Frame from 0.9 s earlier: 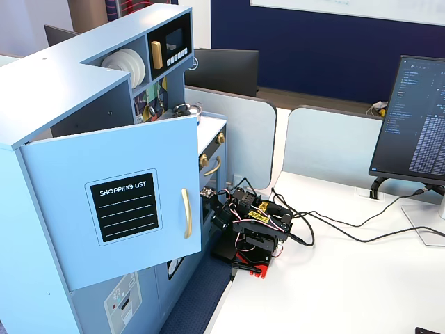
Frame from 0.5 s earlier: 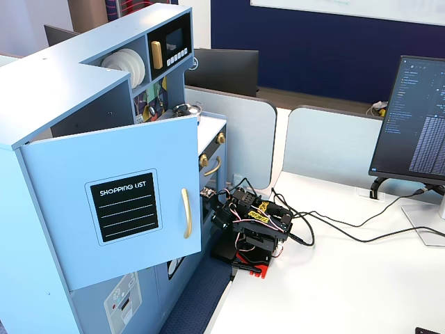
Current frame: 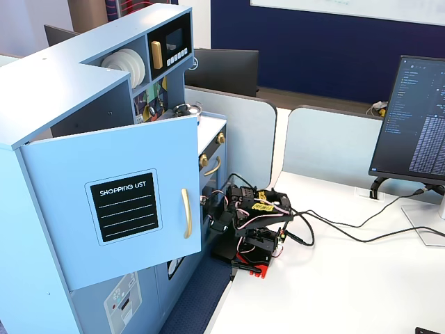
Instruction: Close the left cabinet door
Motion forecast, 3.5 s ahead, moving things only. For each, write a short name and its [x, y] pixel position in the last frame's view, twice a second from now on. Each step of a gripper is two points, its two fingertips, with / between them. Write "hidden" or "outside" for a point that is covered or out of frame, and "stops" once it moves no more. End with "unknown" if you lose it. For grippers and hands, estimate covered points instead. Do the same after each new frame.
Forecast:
light blue cabinet door with shopping list: [120, 198] [120, 198] [120, 198] [118, 197] [112, 193] [104, 188] [95, 184] [90, 181]
black robot gripper: [202, 235]/[207, 244] [218, 258]/[225, 268] [222, 275]/[231, 283] [203, 274]/[214, 281] [180, 256]/[193, 263] [184, 241]/[196, 248] [187, 226]/[200, 233] [190, 217]/[202, 224]

